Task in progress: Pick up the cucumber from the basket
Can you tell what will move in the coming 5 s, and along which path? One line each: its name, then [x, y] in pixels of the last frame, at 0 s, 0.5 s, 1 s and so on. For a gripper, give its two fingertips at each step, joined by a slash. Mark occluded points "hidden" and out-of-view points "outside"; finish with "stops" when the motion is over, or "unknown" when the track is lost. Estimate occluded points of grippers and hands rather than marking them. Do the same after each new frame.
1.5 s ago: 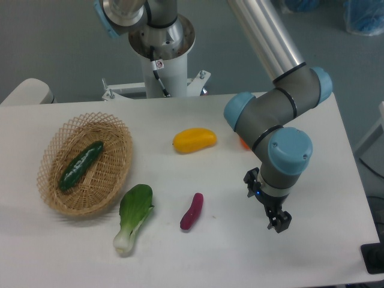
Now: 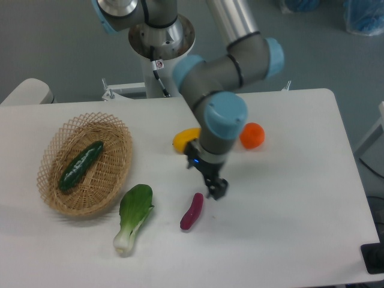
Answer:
dark green cucumber: [81, 166] [81, 166] [81, 166] [81, 166] [82, 167] [82, 170] [80, 174] [89, 180] [116, 189] [160, 196] [196, 209]
gripper: [212, 196]/[193, 169] [151, 175]/[131, 151] [119, 166]/[97, 145] [105, 167]/[81, 148] [101, 169]/[77, 152] [91, 166]/[83, 161] [85, 170]/[80, 167] [96, 176]/[90, 173] [122, 187]/[116, 183] [171, 191]/[166, 186] [207, 208]/[203, 203]

